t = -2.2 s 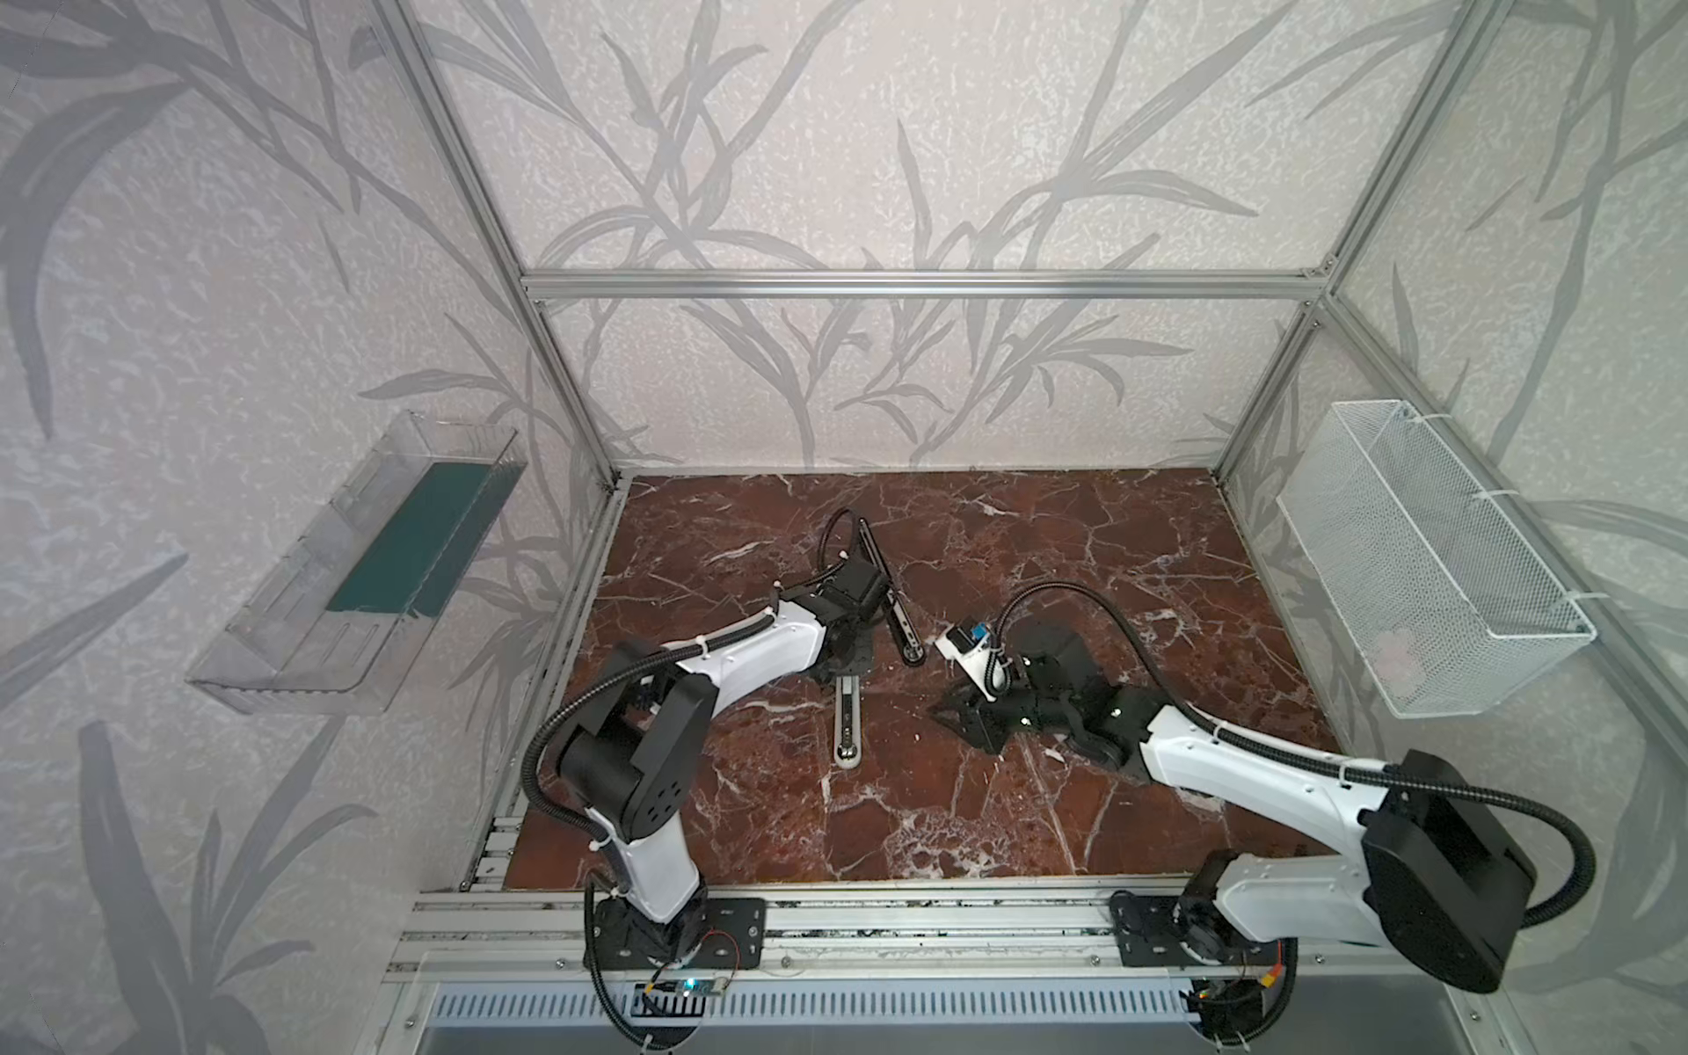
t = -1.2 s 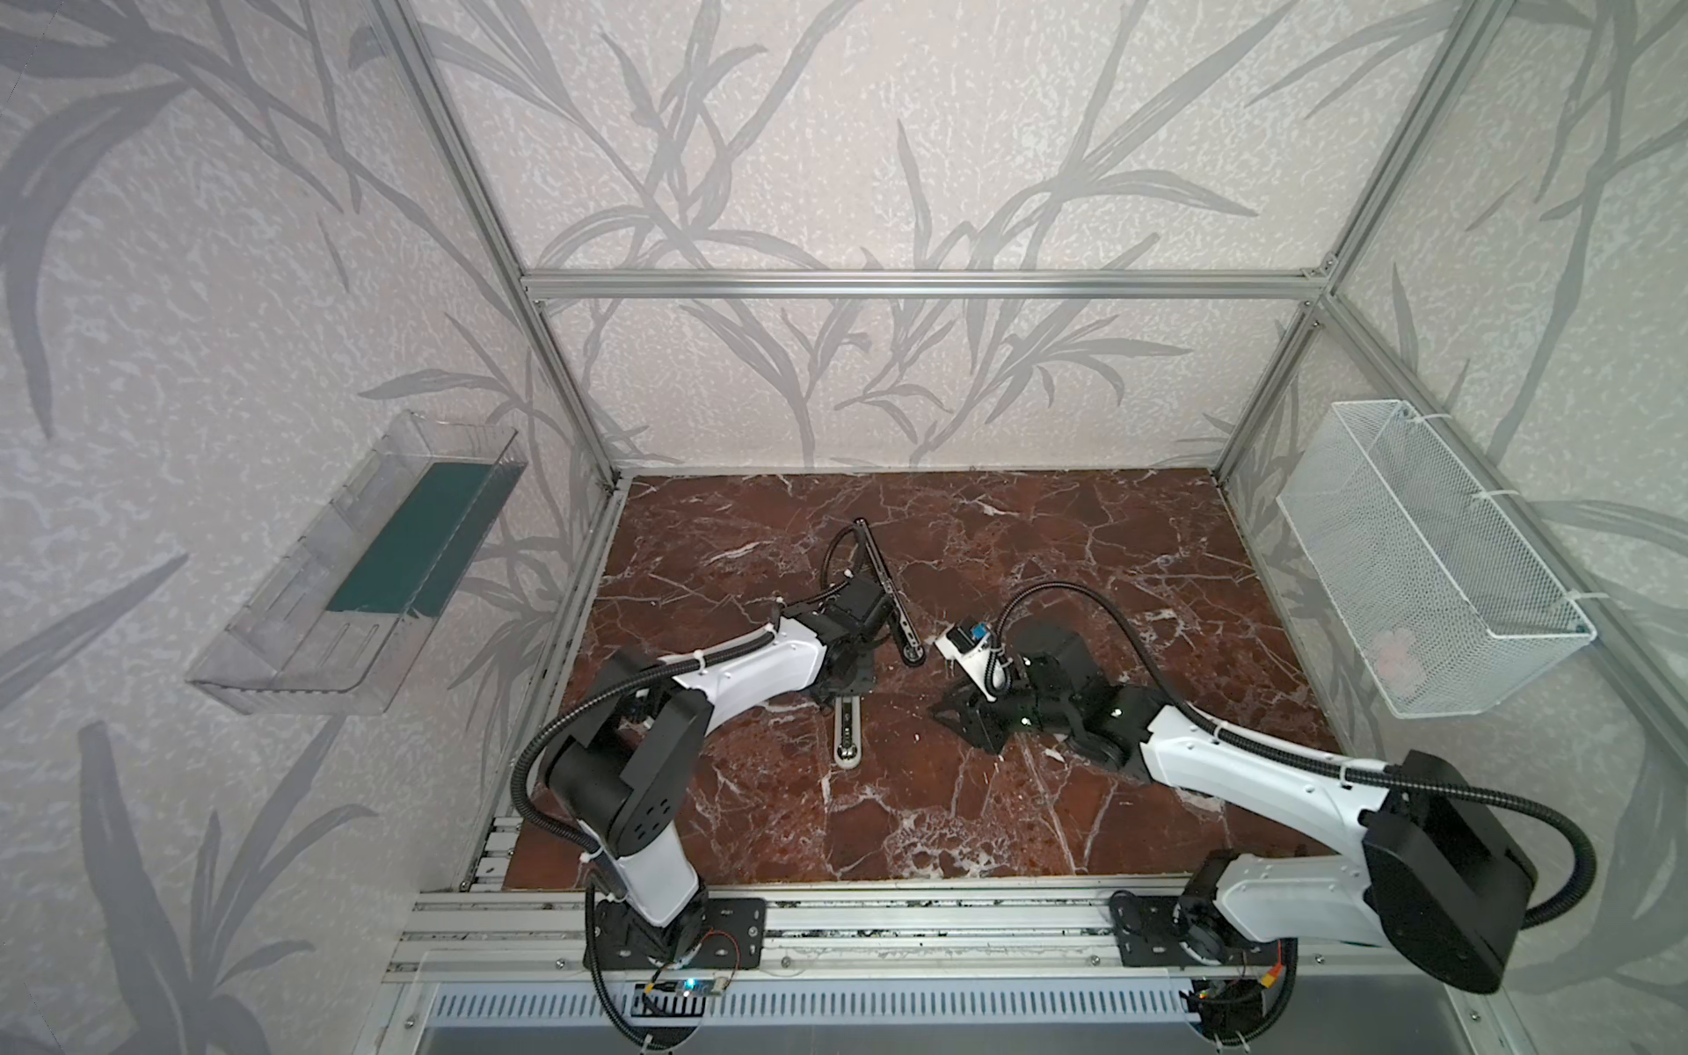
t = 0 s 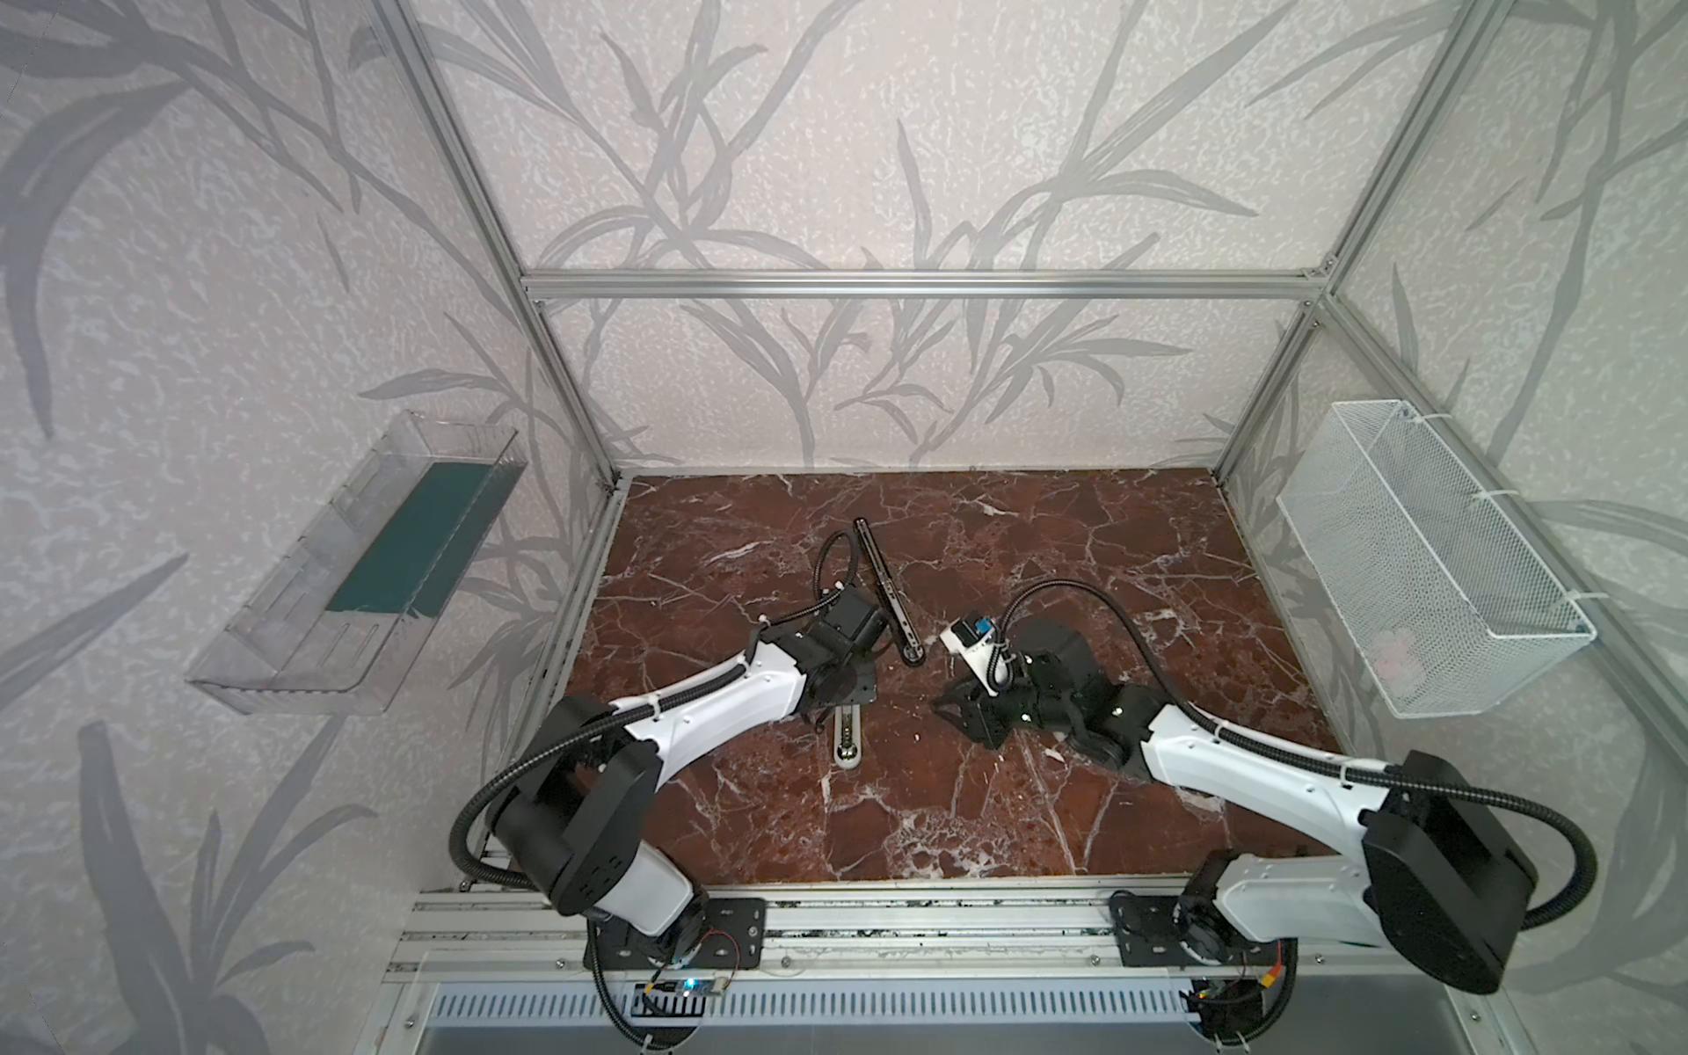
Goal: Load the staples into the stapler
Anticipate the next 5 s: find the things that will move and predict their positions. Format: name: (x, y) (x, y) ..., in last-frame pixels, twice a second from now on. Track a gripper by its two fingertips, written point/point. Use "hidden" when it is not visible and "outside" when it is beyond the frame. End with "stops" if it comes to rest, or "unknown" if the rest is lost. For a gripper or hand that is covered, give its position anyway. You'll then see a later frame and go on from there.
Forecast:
beige stapler: (847, 678) (847, 678) (816, 686) (805, 688) (818, 694) (849, 715) (882, 717) (897, 717) (903, 714) (910, 706) (925, 697)
robot's left gripper: (835, 684)/(860, 681) (846, 679)/(865, 678) (794, 689)/(815, 688) (813, 627)/(836, 627) (829, 631)/(839, 632) (871, 642)/(882, 644) (916, 645)/(927, 649) (936, 651)/(946, 656) (943, 650)/(953, 655) (943, 642)/(957, 650) (887, 656)/(913, 668)
robot's right gripper: (931, 705)/(944, 690) (934, 685)/(949, 675) (924, 676)/(938, 667) (925, 673)/(938, 664) (930, 666)/(943, 658) (943, 642)/(957, 640) (952, 616)/(964, 625) (947, 614)/(955, 626) (945, 611)/(949, 621) (947, 609)/(950, 615) (969, 609)/(973, 614)

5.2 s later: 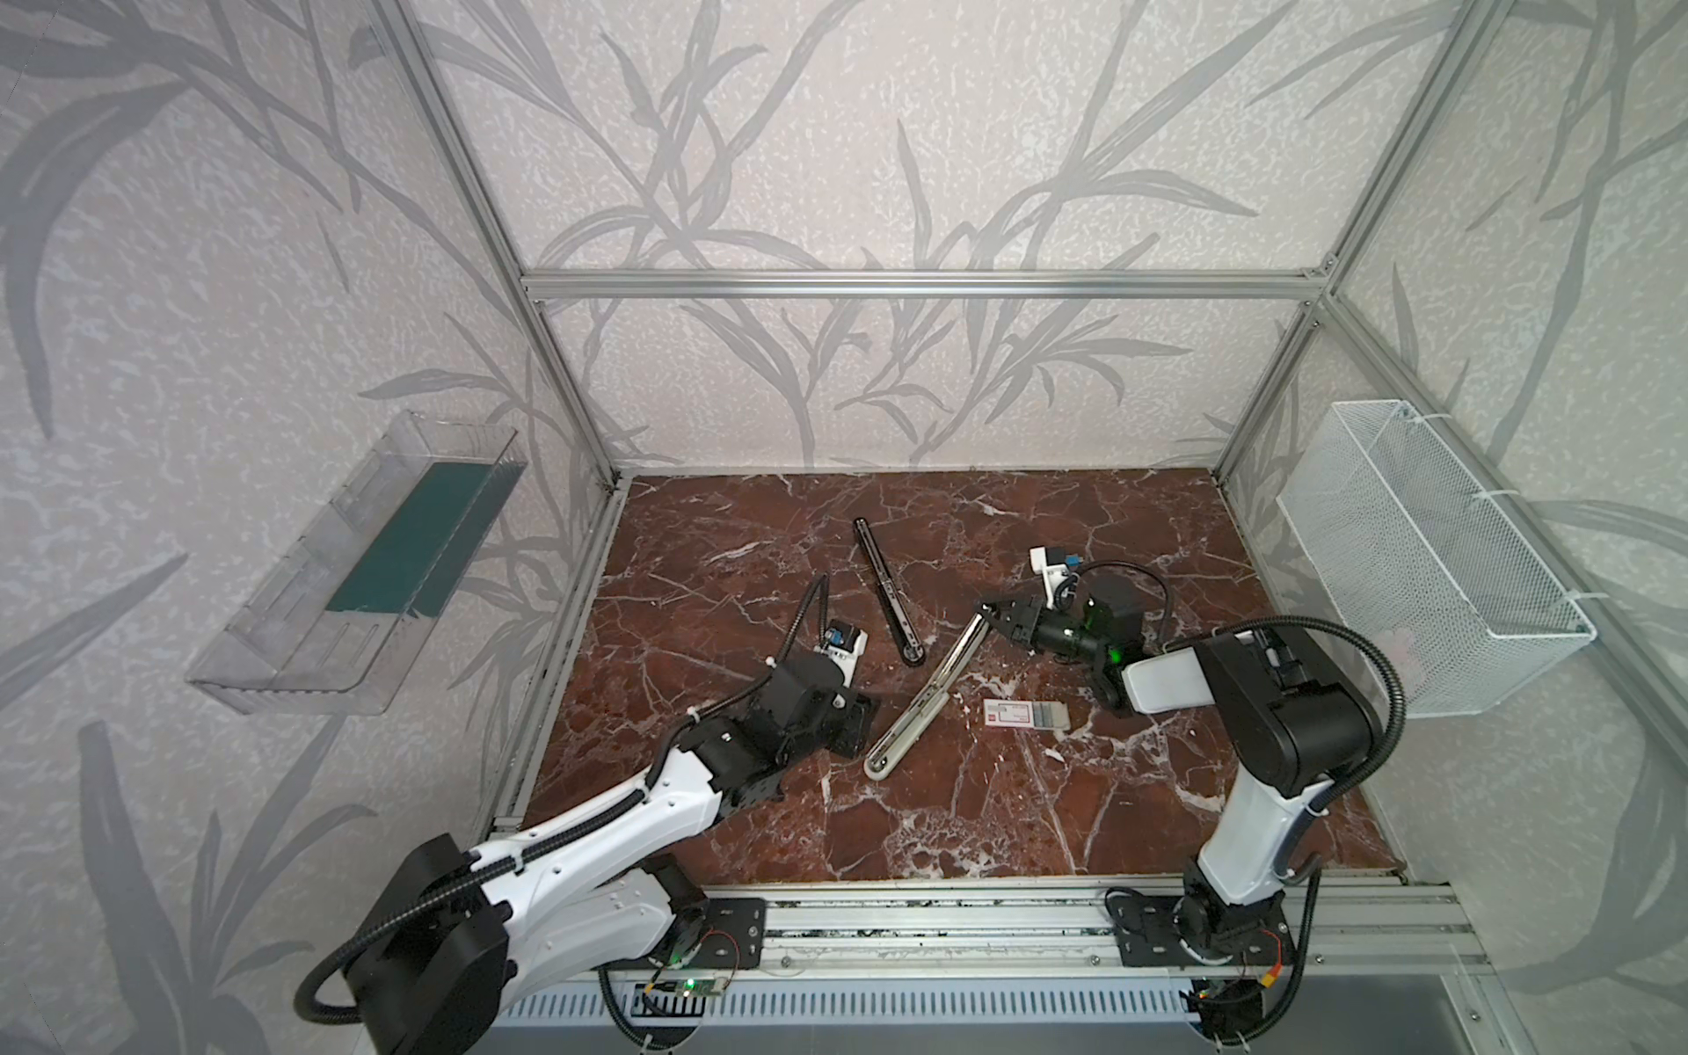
beige stapler: (931, 694) (931, 696) (932, 697) (937, 696) (938, 697) (936, 703) (933, 709) (928, 718) (924, 724) stops
robot's left gripper: (853, 690)/(882, 702) (856, 748)/(883, 762) (870, 756)/(890, 766) (882, 758)/(888, 761) (898, 738)/(903, 742) (903, 730)/(909, 734) (904, 727)/(909, 732) (904, 729)/(909, 734) (904, 732)/(909, 736) (908, 734)/(913, 738) (904, 718)/(909, 722)
robot's right gripper: (973, 604)/(978, 608) (974, 608)/(979, 613) (974, 608)/(979, 612) (975, 606)/(980, 610) (984, 594)/(992, 594) (945, 621)/(957, 611) (941, 639)/(953, 627) (935, 652)/(950, 639) (925, 666)/(939, 651) (910, 690)/(929, 669) (894, 725)/(912, 700)

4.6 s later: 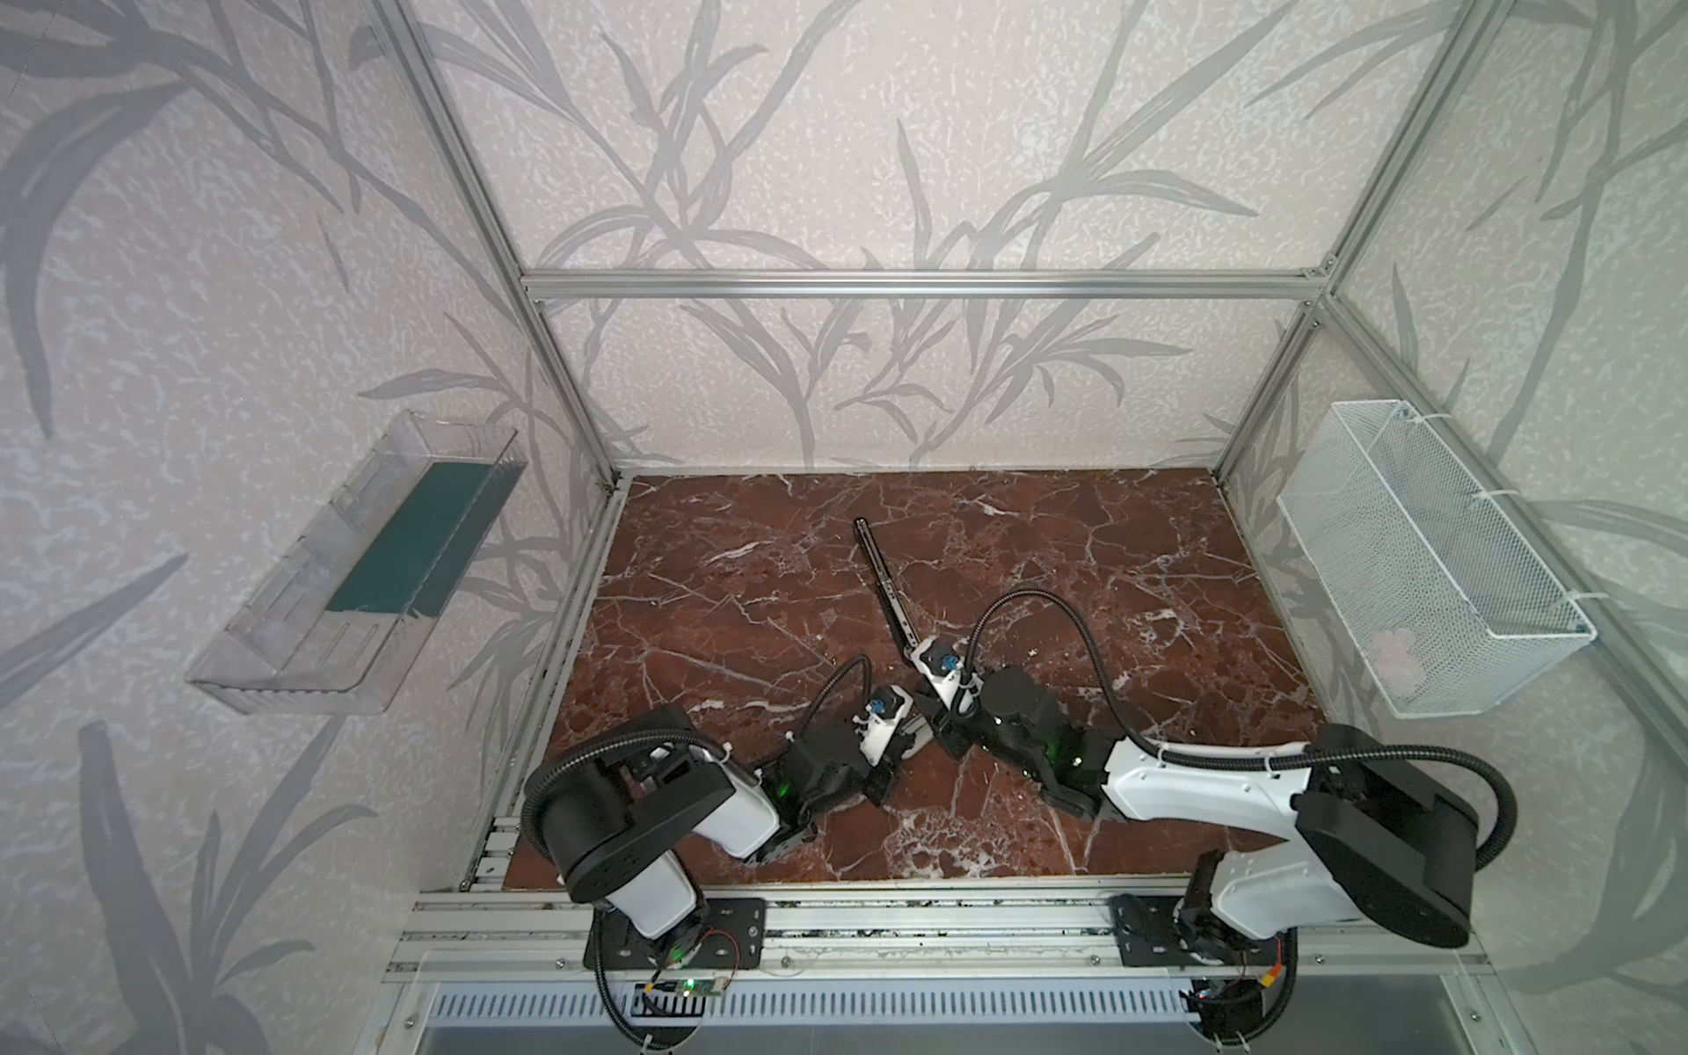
beige stapler: (920, 731) (915, 728) (920, 704) (925, 701) (928, 699) (926, 699) (928, 702) (930, 702) (927, 704) (864, 700) (799, 688)
robot's left gripper: (908, 731)/(913, 736) (903, 717)/(908, 722) (907, 712)/(912, 716) (901, 717)/(915, 729) (895, 700)/(918, 717) (905, 695)/(929, 709) (911, 714)/(922, 721) (911, 721)/(923, 728) (910, 716)/(922, 723) (856, 723)/(869, 729) (796, 699)/(810, 701)
robot's right gripper: (905, 696)/(925, 674) (895, 725)/(914, 701) (924, 703)/(944, 684) (921, 698)/(941, 684) (934, 687)/(953, 676) (965, 679)/(985, 670) (972, 684)/(992, 676) stops

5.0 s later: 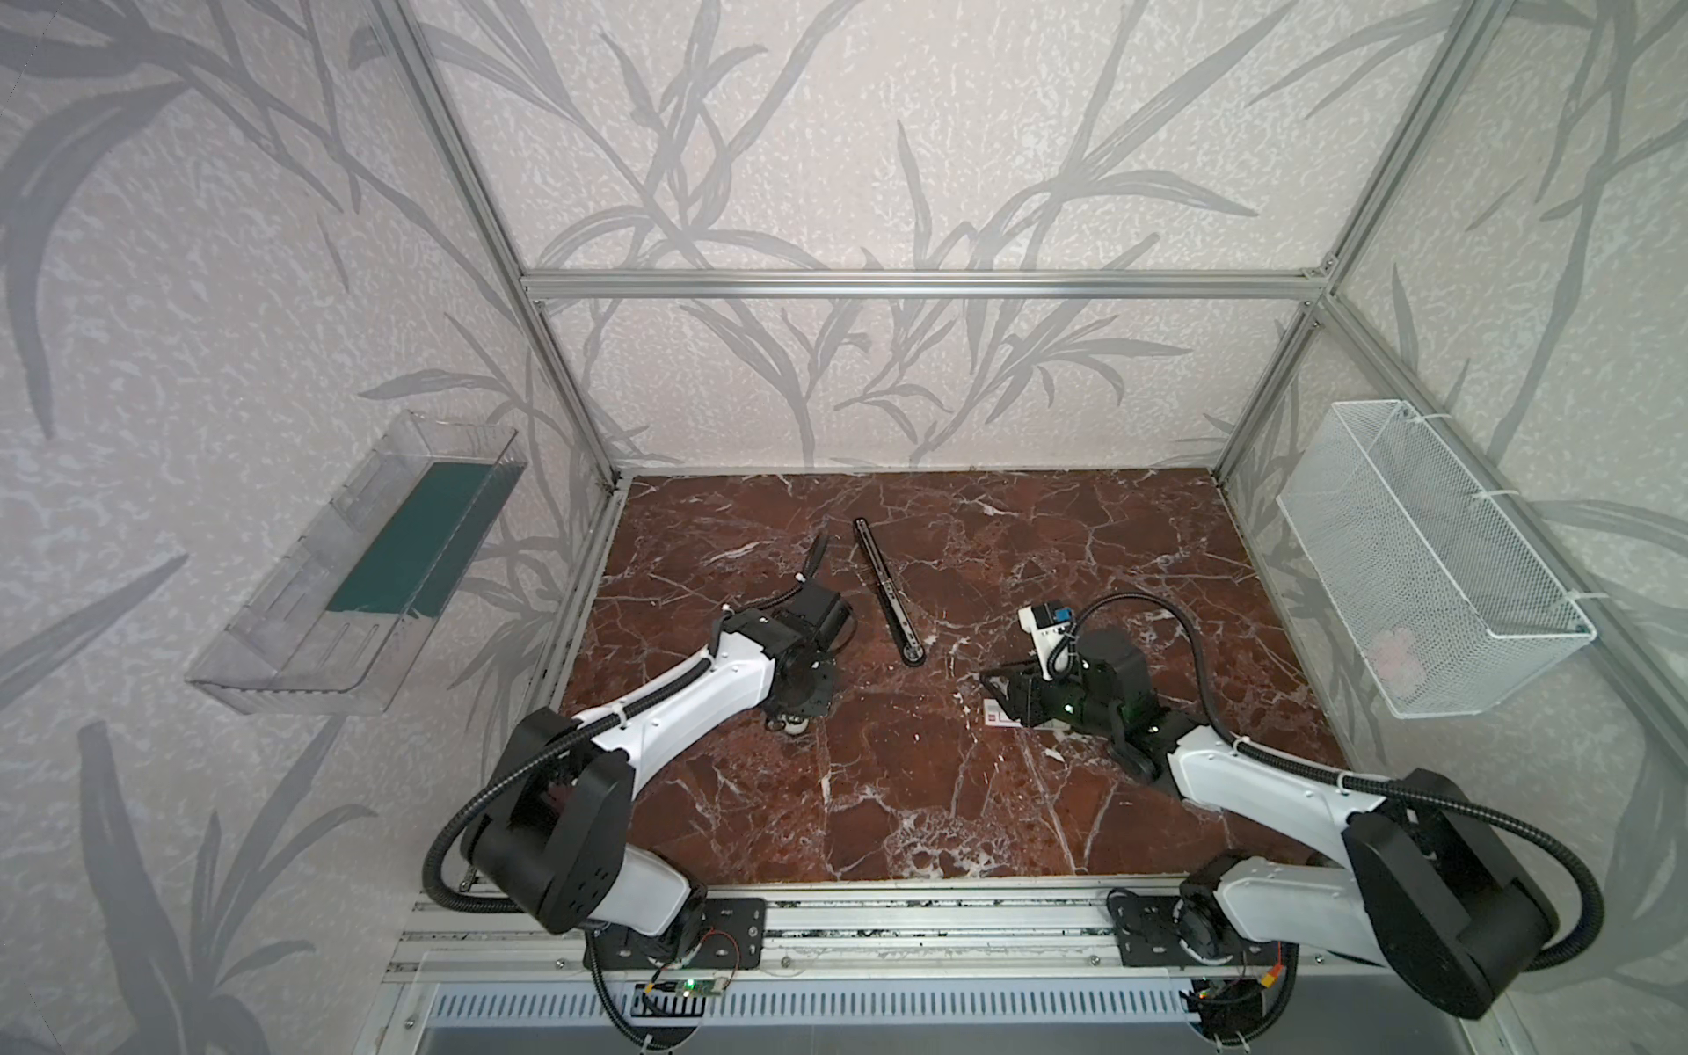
beige stapler: (799, 688) (797, 645) (797, 628) stops
black stapler: (889, 591) (889, 591) (889, 591) (889, 591) (889, 591) (894, 594) (913, 613) (921, 629) stops
robot's left gripper: (796, 699)/(810, 701) (792, 644)/(805, 645) (777, 635)/(801, 636) (784, 630)/(810, 628) (787, 695)/(811, 690) (785, 699)/(809, 693) (790, 697)/(812, 691) (792, 697)/(814, 691) (832, 670)/(857, 663) (905, 657)/(927, 653) (909, 660)/(931, 657)
robot's right gripper: (982, 675)/(1000, 668) (979, 673)/(997, 667) (977, 673)/(995, 667) (951, 636)/(973, 629) (897, 633)/(924, 623) (901, 629)/(914, 624) (936, 664)/(947, 660) (911, 695)/(929, 688) (999, 666)/(1017, 662) (1053, 700)/(1064, 700) (1048, 711)/(1058, 711)

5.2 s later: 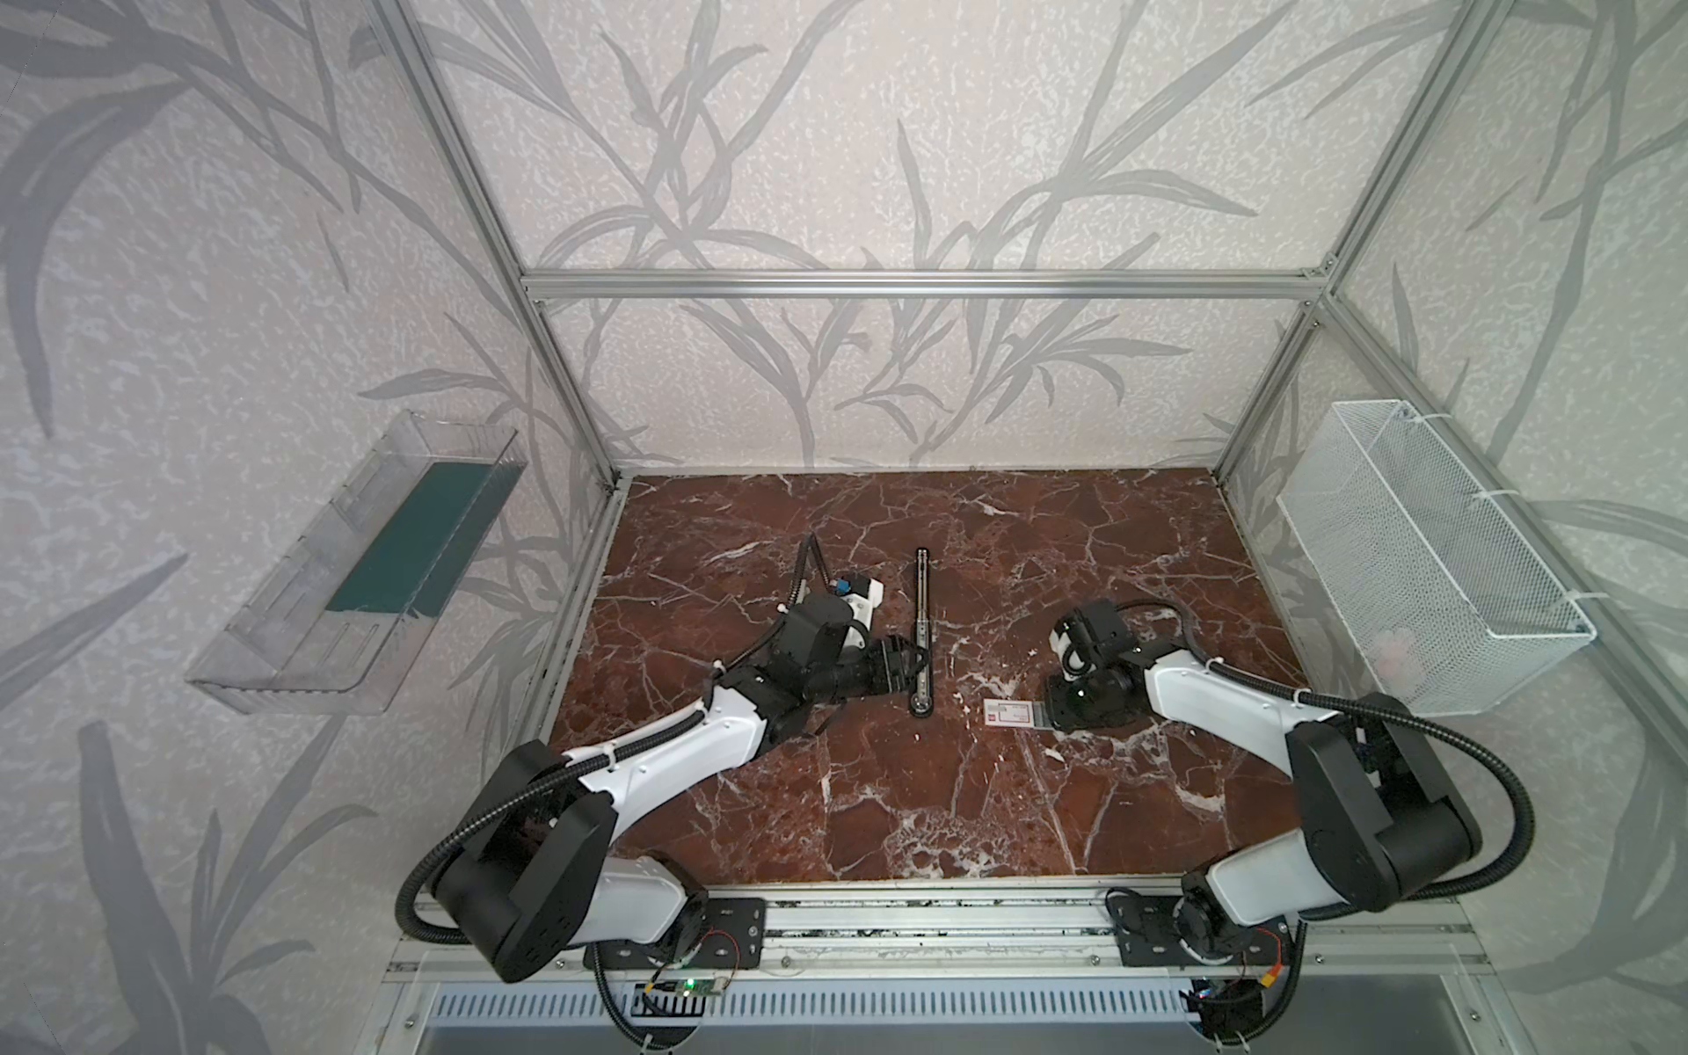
silver staple strip: (1045, 715) hidden hidden hidden (957, 620) (955, 622) (947, 641) stops
robot's left gripper: (909, 660)/(930, 658) (907, 661)/(928, 659) (899, 662)/(921, 659) (889, 624)/(911, 620) (928, 608)/(935, 609) (941, 618)/(944, 621) (946, 622)/(948, 624) stops
robot's right gripper: (1049, 714)/(1057, 714) (1046, 713)/(1049, 713) (1049, 706)/(1049, 706) (1003, 647)/(1003, 647) (959, 621)/(959, 621) (954, 623)/(954, 623) (947, 639)/(947, 639) (946, 640)/(946, 640) (948, 636)/(948, 636) stops

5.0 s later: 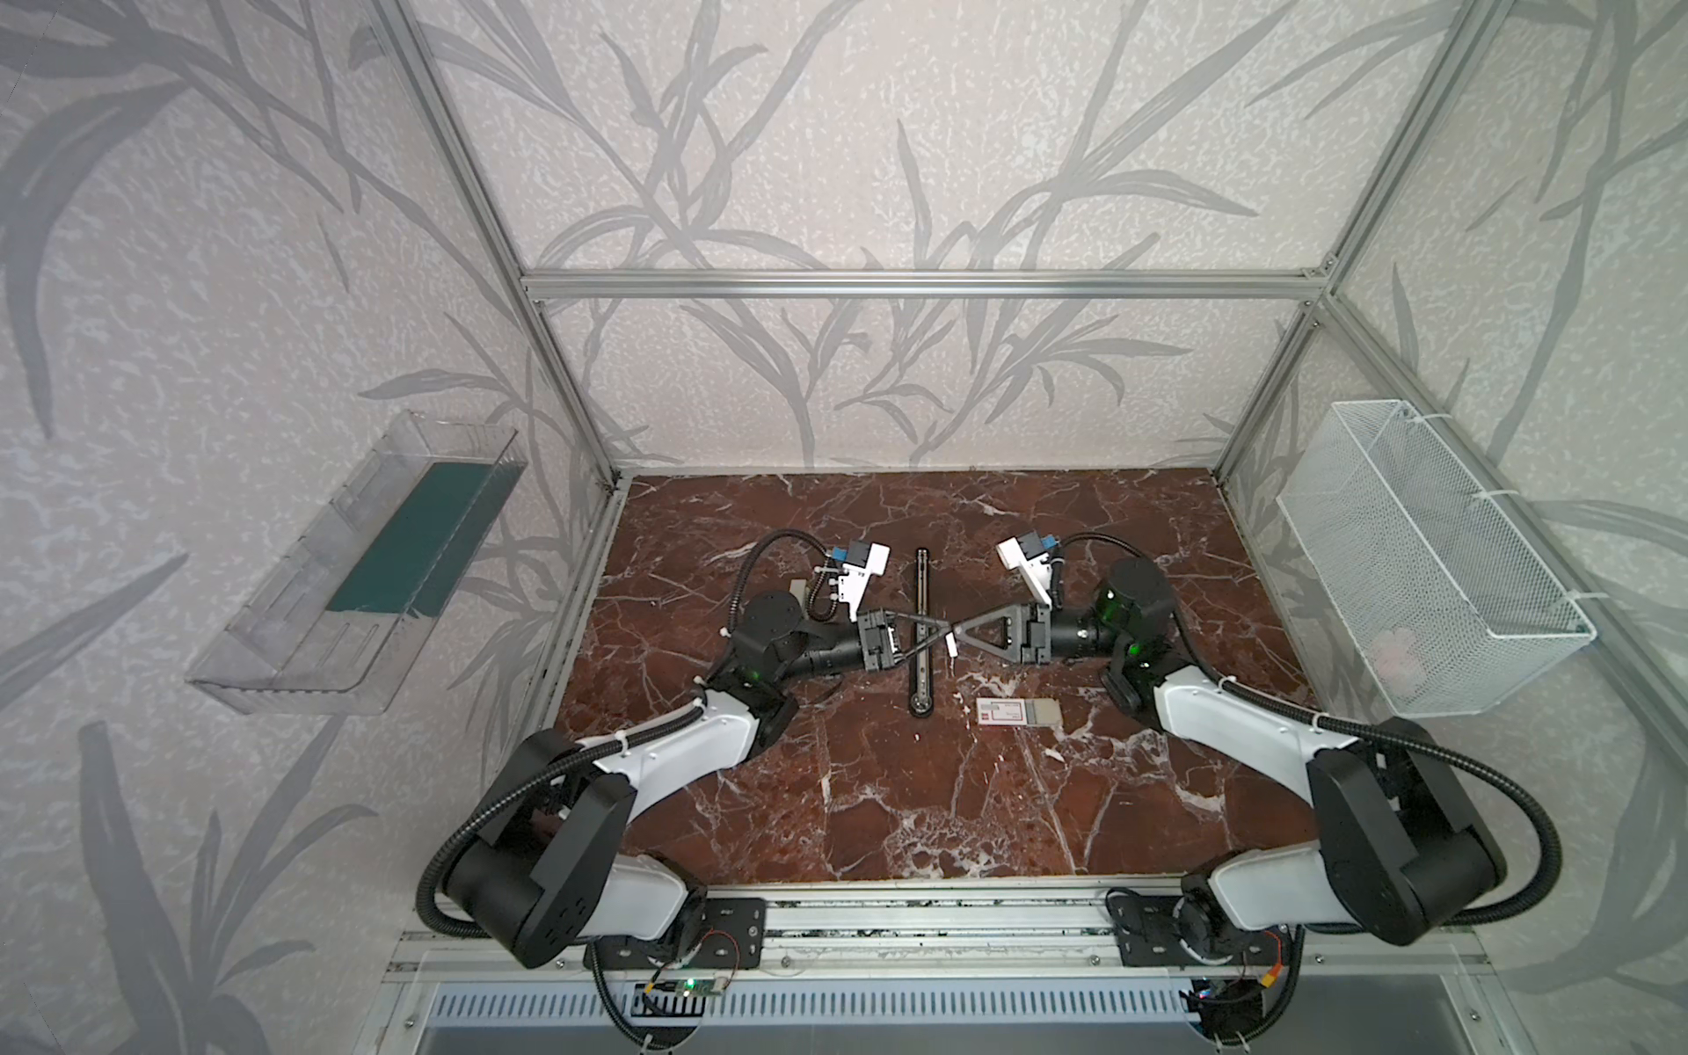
robot's left gripper: (947, 631)/(948, 631) (918, 620)/(921, 620) (884, 632)/(888, 631) (875, 631)/(879, 630) (906, 613)/(911, 613) stops
robot's right gripper: (955, 632)/(954, 631) (978, 638)/(986, 637) (943, 677)/(954, 676) (913, 686)/(923, 685) (962, 676)/(972, 673) (981, 683)/(991, 679) stops

